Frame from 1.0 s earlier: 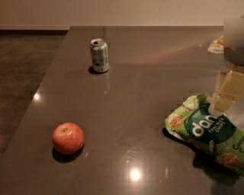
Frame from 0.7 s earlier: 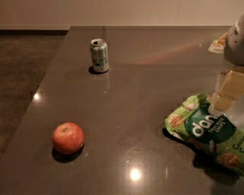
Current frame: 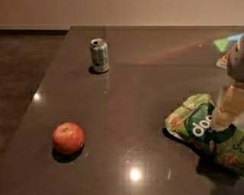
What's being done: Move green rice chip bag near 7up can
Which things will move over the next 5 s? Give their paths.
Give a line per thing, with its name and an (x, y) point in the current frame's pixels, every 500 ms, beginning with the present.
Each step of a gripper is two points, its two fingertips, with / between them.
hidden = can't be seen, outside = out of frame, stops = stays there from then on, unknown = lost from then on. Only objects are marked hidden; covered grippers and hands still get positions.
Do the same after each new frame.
green rice chip bag: (214, 133) (214, 133) (214, 133) (214, 133) (215, 133) (209, 127) (195, 115) (180, 102) (170, 95) (161, 85) (149, 78)
robot gripper: (215, 128)/(218, 64) (215, 144)/(223, 82) (214, 156)/(227, 97) (213, 156)/(225, 109) (213, 148)/(220, 118) (208, 136)/(213, 120) (195, 121)/(200, 111) (181, 108)/(185, 99) (172, 101)/(176, 91) (163, 91)/(166, 82) (150, 83)/(154, 74)

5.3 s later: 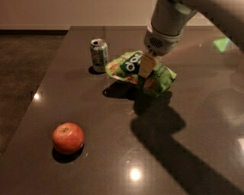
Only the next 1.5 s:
green rice chip bag: (141, 73) (133, 70) (128, 70) (126, 70)
robot gripper: (142, 77)/(146, 69) (133, 74)/(137, 66) (128, 72)/(132, 66) (126, 72)/(130, 66)

